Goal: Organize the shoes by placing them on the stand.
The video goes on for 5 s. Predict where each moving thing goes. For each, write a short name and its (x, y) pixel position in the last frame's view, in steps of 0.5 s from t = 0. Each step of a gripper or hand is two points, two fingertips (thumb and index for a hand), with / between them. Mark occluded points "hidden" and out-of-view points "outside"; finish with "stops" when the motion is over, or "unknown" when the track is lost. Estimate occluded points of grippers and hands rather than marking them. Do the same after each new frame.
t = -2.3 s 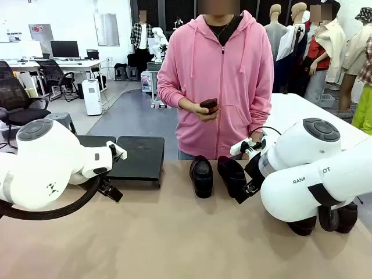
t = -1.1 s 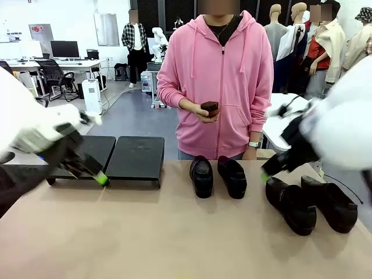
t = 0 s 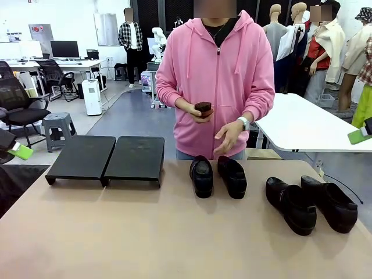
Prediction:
black leather dress shoe: (291, 206) (291, 206) (291, 206) (291, 206) (291, 206) (291, 206) (291, 206) (291, 206) (291, 206) (300, 199) (310, 190)
black leather loafer: (202, 177) (201, 170) (200, 150) (200, 134) (202, 131) (206, 129) (208, 127) (210, 126) stops
brown wooden shoe brush: (203, 109) (192, 110) (184, 110) (183, 108) (188, 108) (193, 110) (198, 110) (200, 110) (200, 109) (196, 107) (193, 105)
hand on the left: (201, 114)/(213, 110) (188, 115)/(201, 113) (180, 115)/(193, 114) (179, 112)/(192, 111) (183, 106)/(194, 107) (190, 104)/(199, 105) (195, 104)/(204, 105) (197, 103)/(206, 105) (196, 103)/(204, 104) (192, 103)/(201, 105) (188, 103)/(197, 106)
hand on the right: (216, 138)/(214, 152) (205, 159)/(213, 177) (205, 142)/(210, 161) (208, 125)/(211, 144) (210, 122)/(214, 142) (214, 120)/(217, 140) (217, 118)/(220, 138) (220, 117)/(222, 138) stops
robot's right gripper: outside/(350, 138) (370, 145)/(340, 141) (368, 153)/(332, 153) (370, 152)/(333, 153) (347, 181)/(315, 182) (329, 203)/(301, 205) (317, 196)/(290, 196) (314, 200)/(287, 199) (308, 204)/(293, 203) (303, 205)/(301, 205) (302, 204)/(301, 204)

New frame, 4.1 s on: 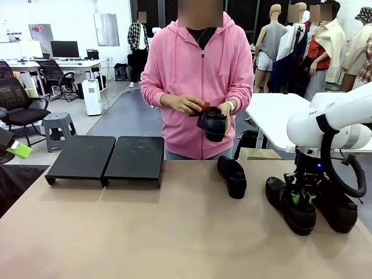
black leather dress shoe: (291, 206) (302, 197) (313, 188) (323, 179) (336, 178) (287, 167) (361, 179) (335, 177) (230, 168) (159, 201) (158, 213)
black leather loafer: (213, 124) (212, 124) (212, 124) (211, 124) (210, 128) (201, 166) (199, 177) stops
brown wooden shoe brush: (199, 109) (196, 107) (192, 105) (188, 103) (195, 100) (196, 101) (192, 105) (192, 104) (191, 104) (186, 105) (185, 105)
hand on the left: (195, 102)/(204, 104) (191, 103)/(200, 105) (188, 103)/(196, 107) (184, 103)/(192, 108) (191, 101)/(201, 105) (193, 102)/(202, 106) (188, 106)/(198, 110) (189, 106)/(199, 109) (187, 105)/(196, 108) (182, 105)/(192, 109) (181, 105)/(191, 109)
hand on the right: (223, 115)/(225, 135) (222, 115)/(224, 136) (221, 115)/(223, 136) (221, 116)/(223, 137) (219, 120)/(220, 141) (209, 162)/(212, 180) (206, 168)/(210, 184) (208, 147)/(209, 159) (213, 147)/(210, 153) (226, 156)/(231, 169) (233, 157)/(239, 172)
robot's right gripper: (307, 204)/(294, 203) (303, 205)/(302, 205) (302, 203)/(301, 203) (338, 174)/(337, 173) (359, 168)/(358, 168) (310, 157)/(309, 157) outside (359, 166)/(358, 166) (230, 156)/(229, 156) (168, 193)/(167, 193) (163, 215)/(162, 215)

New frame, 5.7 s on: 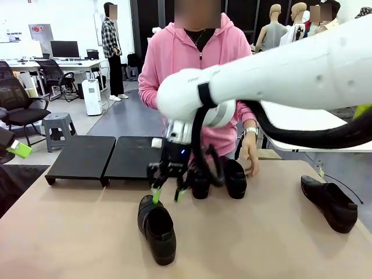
black leather loafer: (233, 177) (233, 163) (228, 130) (219, 114) (218, 113) (219, 111) (221, 110) (228, 111) (240, 115) (244, 117) (244, 119)
brown wooden shoe brush: (185, 105) (193, 105) (194, 105) (190, 105) (188, 105) (187, 105) (189, 105) (197, 104) (214, 99) (229, 97) (226, 98)
hand on the left: (181, 106)/(191, 109) (190, 107)/(199, 110) (191, 107)/(200, 109) (187, 107)/(197, 109) (185, 107)/(194, 109) (185, 107)/(194, 109) (186, 107)/(196, 109) (193, 106)/(203, 108) (211, 99)/(220, 102) (227, 91)/(235, 91) (223, 92)/(232, 92)
hand on the right: (244, 159)/(251, 176) (241, 156)/(249, 172) (238, 120)/(244, 140) (228, 101)/(233, 123) (227, 101)/(231, 123) (227, 99)/(232, 122) (230, 98)/(235, 122) (237, 99)/(241, 123) (249, 104)/(254, 128) (254, 105)/(260, 129) (253, 105)/(261, 130)
robot's left gripper: (27, 153)/(7, 153) (27, 153)/(7, 152) (27, 153)/(7, 152) (27, 153)/(7, 152) (27, 153)/(7, 152) (27, 153)/(7, 152) (27, 153)/(7, 152) (27, 153)/(7, 152) (144, 159)/(115, 162) (204, 169)/(172, 175) (208, 177)/(176, 182)
robot's right gripper: (173, 204)/(155, 203) (229, 168)/(199, 166) (170, 212)/(141, 231) (238, 166)/(206, 168) (370, 166)/(334, 145) outside/(368, 152) stops

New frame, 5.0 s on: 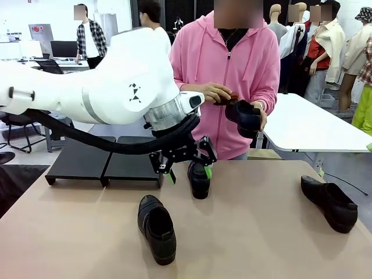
black leather dress shoe: (157, 230) (157, 230) (157, 230) (157, 230) (157, 230) (149, 228) (137, 224) (124, 221) (120, 200) (120, 167) (123, 150)
black leather loafer: (244, 119) (240, 118) (237, 117) (233, 115) (232, 114) (232, 112) (232, 111) (232, 109) stops
brown wooden shoe brush: (226, 98) (224, 98) (223, 98) (223, 95) (222, 94) stops
hand on the left: (223, 92)/(232, 92) (221, 91)/(230, 92) (219, 91)/(228, 92) (220, 88)/(229, 89) (219, 87)/(227, 88) (219, 86)/(227, 87) stops
hand on the right: (253, 105)/(261, 130) (250, 106)/(257, 130) (246, 106)/(252, 129) (242, 104)/(248, 127) (241, 102)/(248, 125) (241, 100)/(248, 124) (242, 98)/(248, 122) (242, 96)/(247, 121) stops
robot's left gripper: (208, 177)/(176, 182) (203, 205)/(173, 211) (198, 220)/(168, 227) (190, 219)/(164, 226) (178, 223)/(166, 226) (170, 224)/(168, 225) (151, 212)/(150, 212) (130, 207)/(128, 207) (125, 197)/(123, 197) (118, 144)/(117, 144) (134, 147)/(133, 147)

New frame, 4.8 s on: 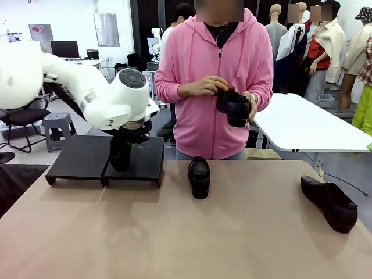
black leather dress shoe: (121, 148) (125, 153) stops
black leather loafer: (234, 108) (234, 108) (234, 108) (234, 107) (235, 106) (231, 105) (227, 104) stops
brown wooden shoe brush: (223, 91) (223, 91) (223, 91) (221, 90) (219, 90) (215, 90) (212, 90) stops
hand on the left: (219, 84)/(228, 85) (219, 84)/(227, 84) (219, 84)/(227, 84) (218, 84)/(226, 84) (215, 83)/(224, 84) (211, 84)/(220, 83) (207, 84)/(216, 83) stops
hand on the right: (245, 95)/(250, 121) (244, 95)/(250, 120) (244, 94)/(250, 120) (245, 94)/(251, 119) (243, 93)/(252, 117) (240, 92)/(249, 115) (235, 92)/(243, 115) stops
robot's left gripper: (131, 145)/(130, 145) (134, 149)/(133, 149) (138, 149)/(128, 147) (143, 141)/(120, 137) (131, 175)/(101, 173) (77, 160)/(56, 174) (68, 146)/(55, 166) (62, 142)/(48, 162) stops
robot's right gripper: outside/(370, 150) outside/(370, 150) outside/(370, 150) outside/(370, 150) outside/(370, 150) outside/(370, 150) outside/(370, 150) outside/(370, 150) outside/(370, 150) outside/(359, 152) (366, 170)/(329, 161)

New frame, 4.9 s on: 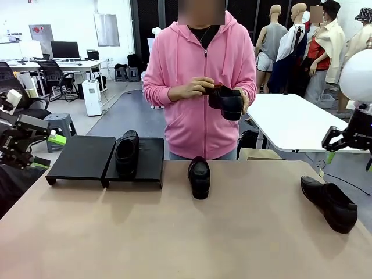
black leather dress shoe: (331, 204) (331, 204) (331, 204) (331, 204) (331, 204) (331, 204) (331, 204) (330, 203) (331, 195) (353, 174) (351, 182)
brown wooden shoe brush: (212, 88) (213, 89) (213, 89) (213, 89) (213, 88) (213, 89) (211, 89) (203, 86) (187, 88) (187, 90) (188, 91)
hand on the left: (205, 83)/(214, 82) (208, 83)/(217, 82) (208, 83)/(216, 83) (208, 83)/(217, 82) (208, 83)/(217, 82) (209, 83)/(218, 82) (206, 84)/(215, 83) (197, 83)/(205, 83) (181, 90)/(192, 92) (182, 92)/(192, 94) (184, 93)/(194, 95)
hand on the right: (235, 90)/(244, 113) (235, 90)/(242, 114) (235, 90)/(242, 114) (237, 89)/(243, 113) (237, 89)/(244, 113) (236, 89)/(243, 113) (234, 90)/(241, 114) (231, 90)/(239, 115) (230, 90)/(237, 115) (229, 91)/(236, 116) (232, 96)/(239, 120)
robot's right gripper: (367, 170)/(330, 161) (360, 173)/(324, 165) (334, 182)/(305, 180) (329, 188)/(302, 186) (328, 195)/(301, 193) (336, 201)/(308, 200) (330, 202)/(310, 201) (323, 202)/(317, 202) (323, 192)/(322, 192) (347, 171)/(345, 171) (344, 178)/(343, 177)

